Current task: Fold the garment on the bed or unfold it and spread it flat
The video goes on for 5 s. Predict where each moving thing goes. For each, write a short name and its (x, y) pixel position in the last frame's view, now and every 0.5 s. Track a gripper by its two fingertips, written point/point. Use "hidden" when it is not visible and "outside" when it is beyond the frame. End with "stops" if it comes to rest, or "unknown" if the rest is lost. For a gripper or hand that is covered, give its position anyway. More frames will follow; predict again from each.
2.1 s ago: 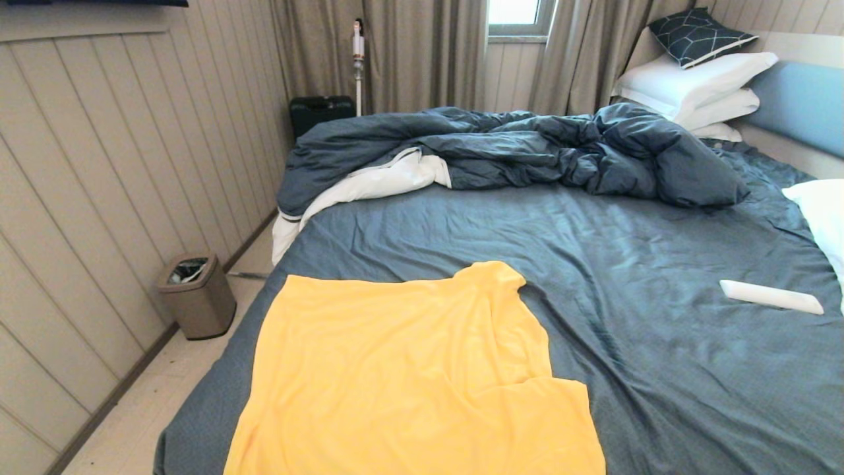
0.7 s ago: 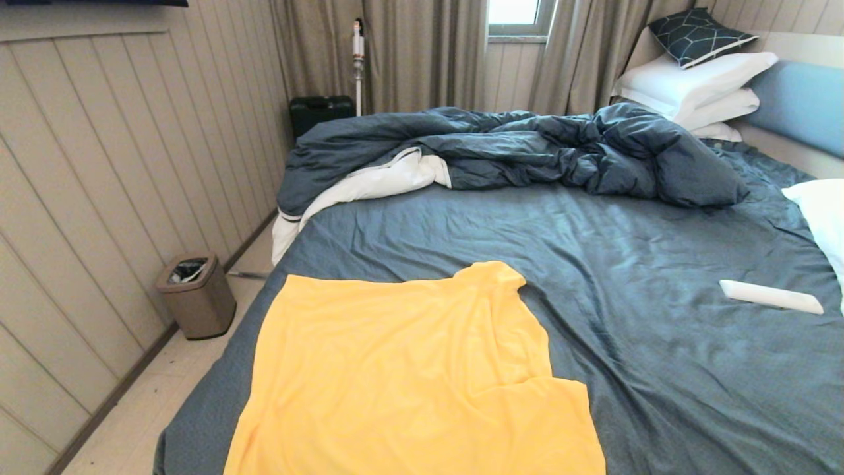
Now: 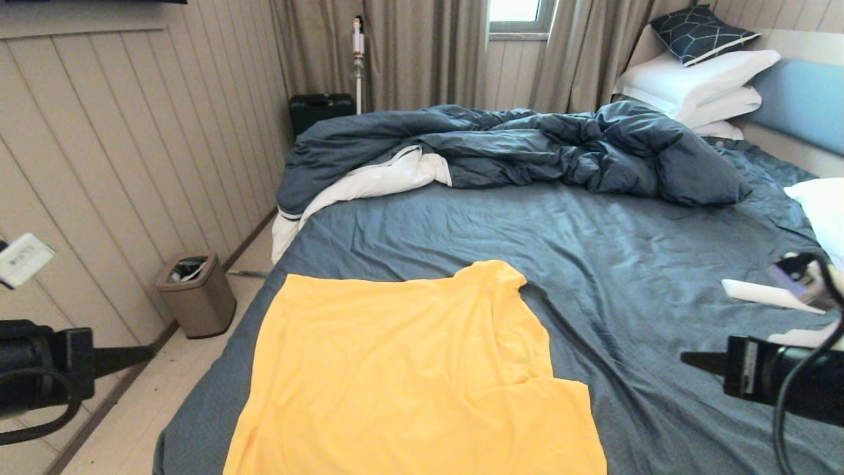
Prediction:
robot's left gripper: (150, 355)/(151, 355) (207, 397)/(208, 397) (203, 419)/(225, 412) (211, 429)/(254, 416) (219, 452)/(269, 439) (220, 470)/(273, 459) outside outside outside outside outside
robot's right gripper: (681, 354)/(683, 355) (639, 432)/(641, 433) (617, 436)/(643, 440) (599, 422)/(646, 429) (596, 415)/(651, 424) (593, 410)/(652, 420) (591, 402)/(650, 413) (589, 398)/(649, 409) (589, 392)/(648, 404) stops

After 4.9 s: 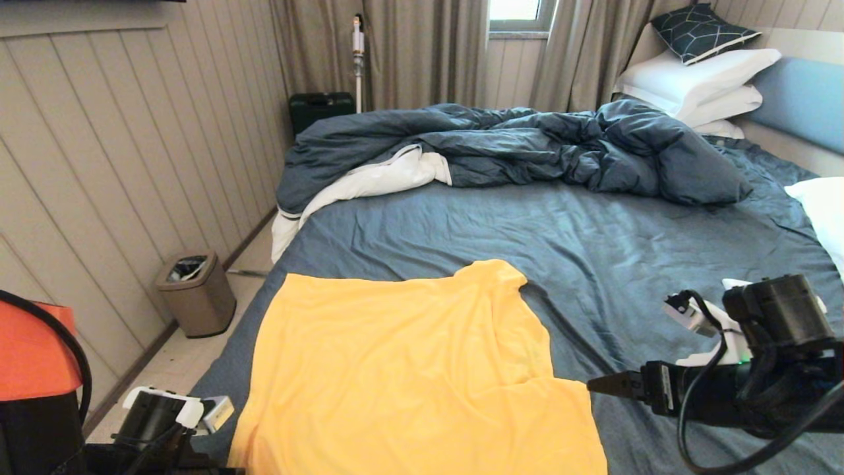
robot's right gripper: (587, 386)/(646, 398) (589, 389)/(647, 401) (602, 436)/(662, 450) outside outside outside outside outside outside outside outside

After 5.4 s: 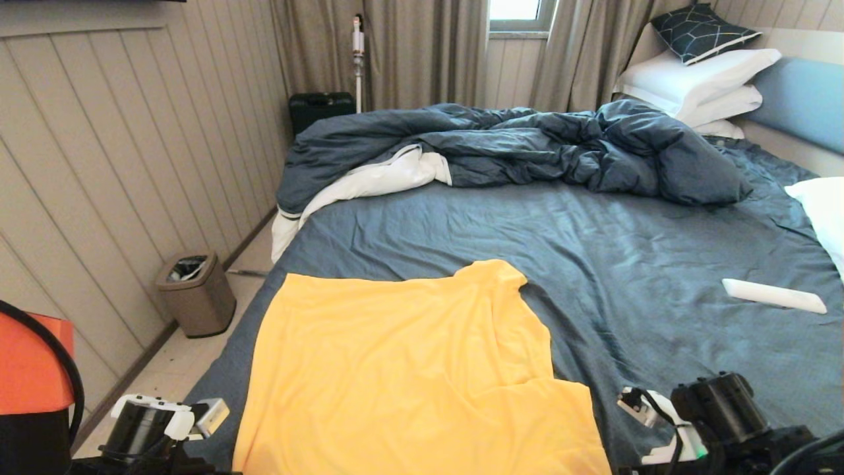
yellow T-shirt: (413, 389) (413, 389) (413, 389) (413, 389) (413, 389) (413, 389) (416, 385) (418, 372) (418, 350) (417, 345) (414, 342)
robot's left gripper: outside outside outside outside outside outside (250, 461)/(251, 461) (243, 421)/(244, 421) (230, 374)/(231, 373) (238, 367)/(239, 366) (249, 361)/(250, 361)
robot's right gripper: outside outside outside/(597, 472) outside/(590, 472) outside outside (594, 440)/(595, 440) (590, 396)/(591, 396) (591, 352)/(592, 352) (579, 341)/(580, 341) (564, 331)/(566, 332)

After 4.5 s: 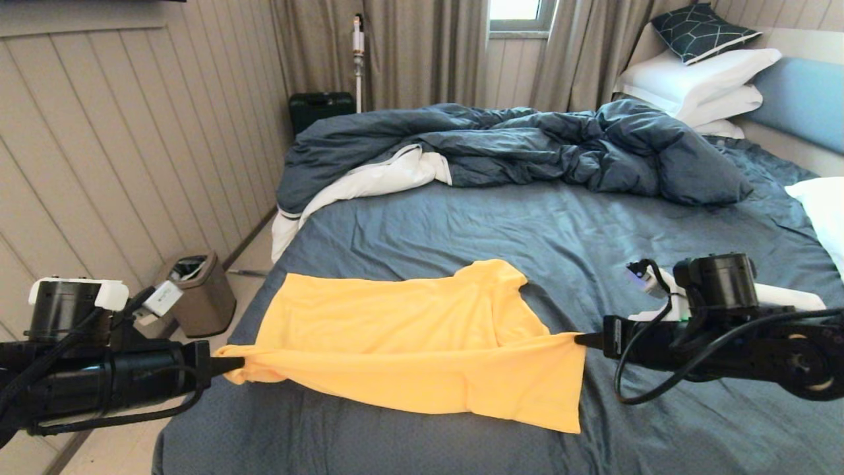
robot's left gripper: (239, 366)/(240, 366) (250, 361)/(251, 361) (260, 362)/(260, 362) (255, 367)/(272, 361) (235, 369)/(271, 356) (221, 387)/(255, 376) (240, 406)/(242, 406) (239, 415)/(240, 415) stops
robot's right gripper: (578, 340)/(579, 341) (563, 331)/(565, 332) (555, 332)/(557, 332) (546, 329)/(564, 333) (548, 325)/(583, 333) (573, 351)/(604, 358) (584, 383)/(585, 384) (557, 389)/(572, 390) (541, 398)/(577, 401) (531, 398)/(574, 402) (522, 397)/(567, 400)

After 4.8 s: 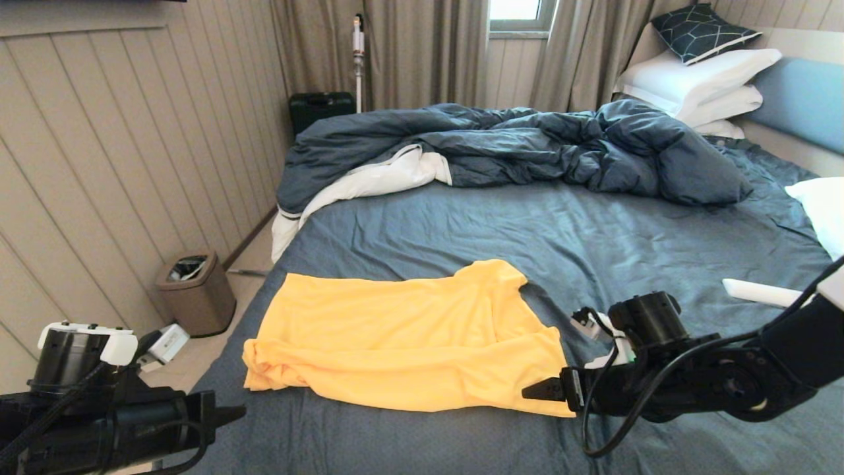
robot's right gripper: (524, 396)/(569, 400) (531, 403)/(558, 404) (551, 409)/(553, 409) (550, 372)/(551, 372) (538, 329)/(539, 329) (533, 308)/(534, 308) (529, 302)/(531, 302) (520, 306)/(540, 311) (508, 307)/(547, 315) (486, 333)/(525, 336) (493, 352)/(495, 352)

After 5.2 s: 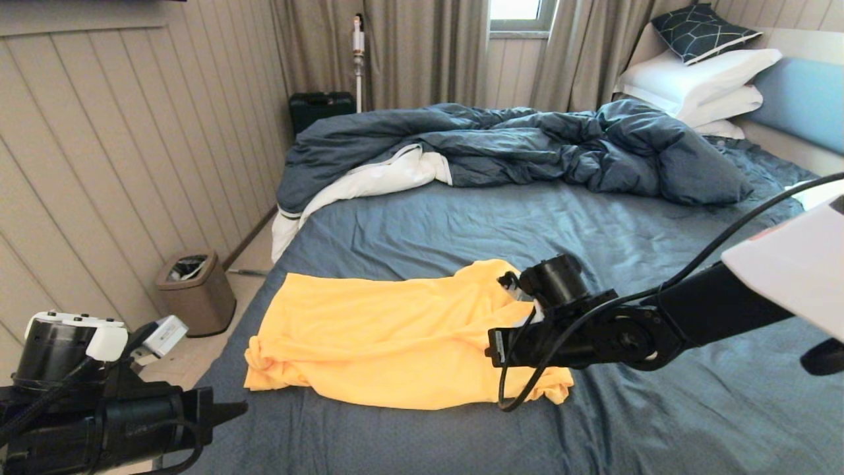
robot's left gripper: (242, 411)/(243, 410) (242, 411)/(243, 411) (244, 408)/(245, 408) (245, 405)/(246, 404) (246, 398)/(247, 398) (290, 393)/(291, 393) (310, 371)/(311, 371) (312, 359)/(313, 359) (318, 348)/(319, 348) (320, 323)/(321, 323) (305, 322)/(306, 321)
robot's right gripper: (489, 353)/(491, 353) (484, 346)/(486, 346) (477, 327)/(479, 327) (483, 297)/(484, 297) (497, 283)/(498, 283) (577, 275)/(579, 275) (585, 272)/(587, 273) (605, 272)/(607, 272) (643, 275)/(645, 276) (647, 282)/(649, 282) (646, 283)/(648, 284)

